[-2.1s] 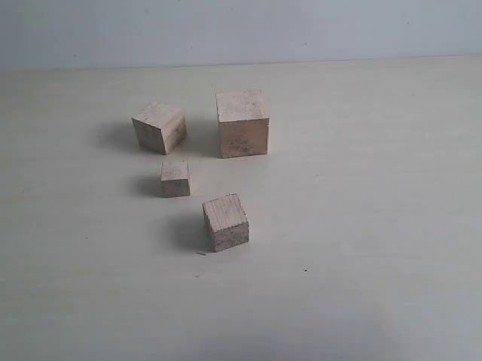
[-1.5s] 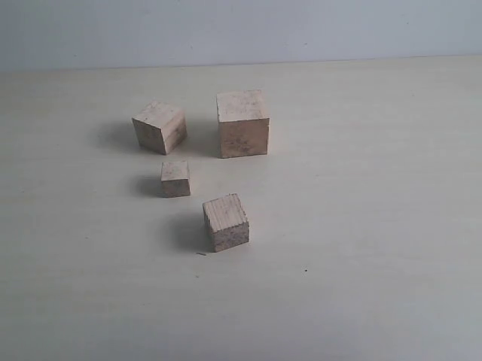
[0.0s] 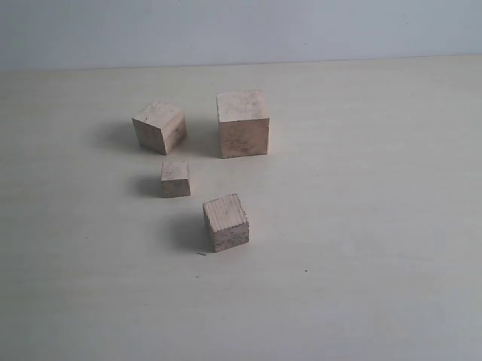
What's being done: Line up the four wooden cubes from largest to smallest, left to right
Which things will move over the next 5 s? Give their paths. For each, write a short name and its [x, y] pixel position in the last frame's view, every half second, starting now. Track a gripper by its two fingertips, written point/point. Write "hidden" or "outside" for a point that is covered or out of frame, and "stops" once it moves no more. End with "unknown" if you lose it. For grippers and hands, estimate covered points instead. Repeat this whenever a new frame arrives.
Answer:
largest wooden cube: [242, 124] [242, 124] [242, 124] [242, 124] [242, 124] [244, 127] [245, 131] [209, 108] [128, 103] [103, 160] [134, 178]
robot's right gripper: outside outside [228, 110]/[228, 110] [232, 91]/[243, 90] [195, 90]/[260, 76] [212, 107]/[273, 101] [220, 114]/[267, 110] [194, 85]/[243, 77] [95, 92]/[135, 62] [98, 185]/[112, 136] [137, 190]/[145, 143]

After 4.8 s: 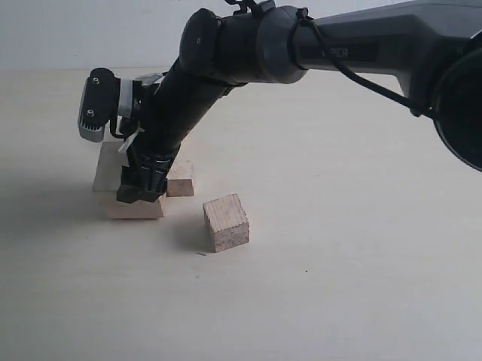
largest wooden cube: [131, 179] [139, 176] [146, 174] [154, 171] stops
smallest wooden cube: [179, 178] [188, 175] [197, 173] [206, 170] stops
robot's right gripper: [120, 198]/[128, 149] [153, 186]/[157, 141] [145, 188]/[152, 143] [145, 187]/[152, 142] [143, 185]/[150, 137] [109, 107]/[140, 64] [145, 76]/[186, 55] [128, 89]/[163, 67] [138, 98]/[170, 71] [138, 109]/[177, 84] [142, 127]/[181, 103]

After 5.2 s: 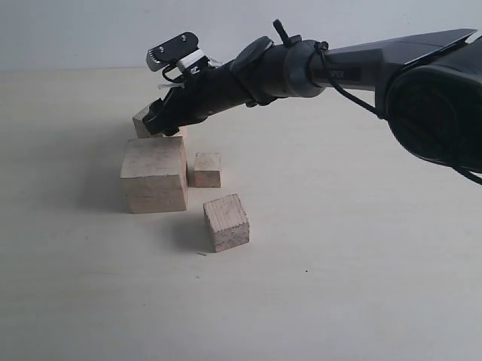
second-largest wooden cube: [160, 126] [167, 106] [192, 82] [225, 108] [218, 154] [217, 156] [217, 159] [213, 164] [209, 177] [208, 174] [205, 177]
smallest wooden cube: [206, 170] [206, 170] [206, 170] [206, 170] [206, 170] hidden hidden hidden [208, 151] stops
robot's right gripper: [148, 123]/[176, 106] [150, 90]/[178, 72] [182, 65]/[209, 44] [215, 97]/[230, 73] [208, 145]/[219, 122] [202, 150]/[213, 129] [209, 163]/[218, 140] [208, 159]/[214, 132] [208, 176]/[211, 151] [207, 177]/[207, 152] [205, 176]/[205, 151]

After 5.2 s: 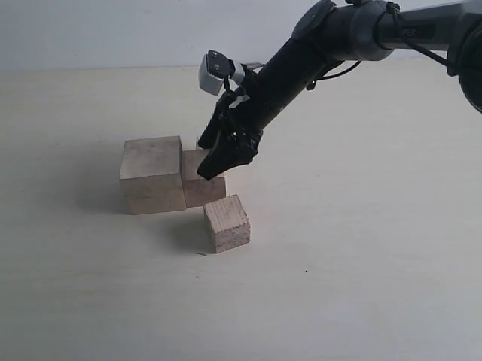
second-smallest wooden cube: [227, 223] [227, 223] [227, 223] [227, 223] [227, 223] [227, 223] [227, 223] [227, 223] [231, 221] [247, 209] [244, 190]
robot's right gripper: [202, 175]/[203, 148] [213, 129]/[217, 102] [227, 132]/[232, 102] [255, 130]/[267, 92] [231, 201]/[233, 162] [234, 234]/[227, 194] [232, 234]/[225, 187] [230, 235]/[224, 188] [232, 243]/[227, 199] [260, 220]/[255, 184] [269, 193]/[268, 160]

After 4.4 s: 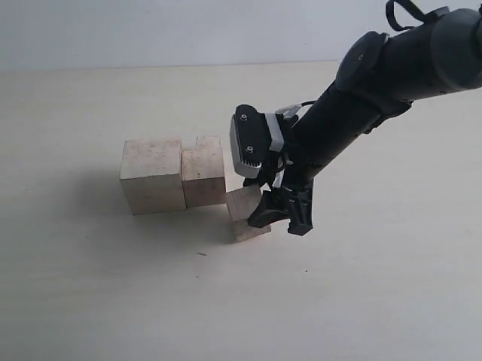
largest wooden cube: [153, 175] [153, 175] [153, 175] [150, 176] [147, 176] [146, 177] [136, 178] [132, 178] stops
second-largest wooden cube: [203, 178] [203, 178] [203, 178] [201, 178] [199, 179] [198, 179] [188, 181] [184, 182] stops
second-smallest wooden cube: [248, 213] [244, 194] [241, 175] [239, 173] [236, 177] [235, 177] [226, 178] stops
robot's right gripper: [250, 228]/[246, 192] [274, 185]/[274, 151] [245, 181]/[245, 150] [240, 185]/[241, 156] [238, 186]/[241, 158] [237, 185]/[240, 156] [225, 189]/[231, 161] [226, 190]/[232, 163] [224, 171]/[234, 135] [198, 93]/[199, 92] [195, 88]/[198, 87]

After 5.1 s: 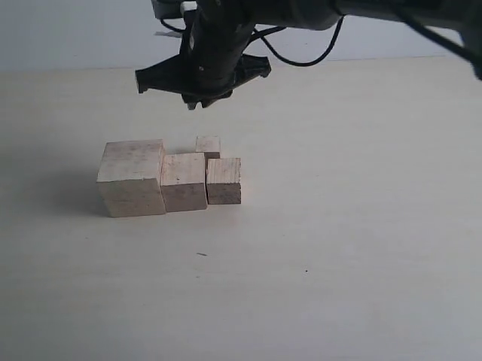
smallest wooden cube: [208, 151] [208, 151] [210, 151] [211, 150] [233, 108] [265, 84] [304, 164] [282, 172] [267, 176] [261, 177] [258, 181]
robot's right gripper: [191, 103]/[203, 101] [178, 117]/[223, 111] [188, 133]/[232, 134] [193, 147]/[231, 147] [190, 122]/[219, 118] [248, 62]/[280, 54] [302, 163]/[311, 142] [282, 167]/[282, 143] [262, 181]/[261, 158] [262, 185]/[261, 162] [260, 185]/[259, 160]

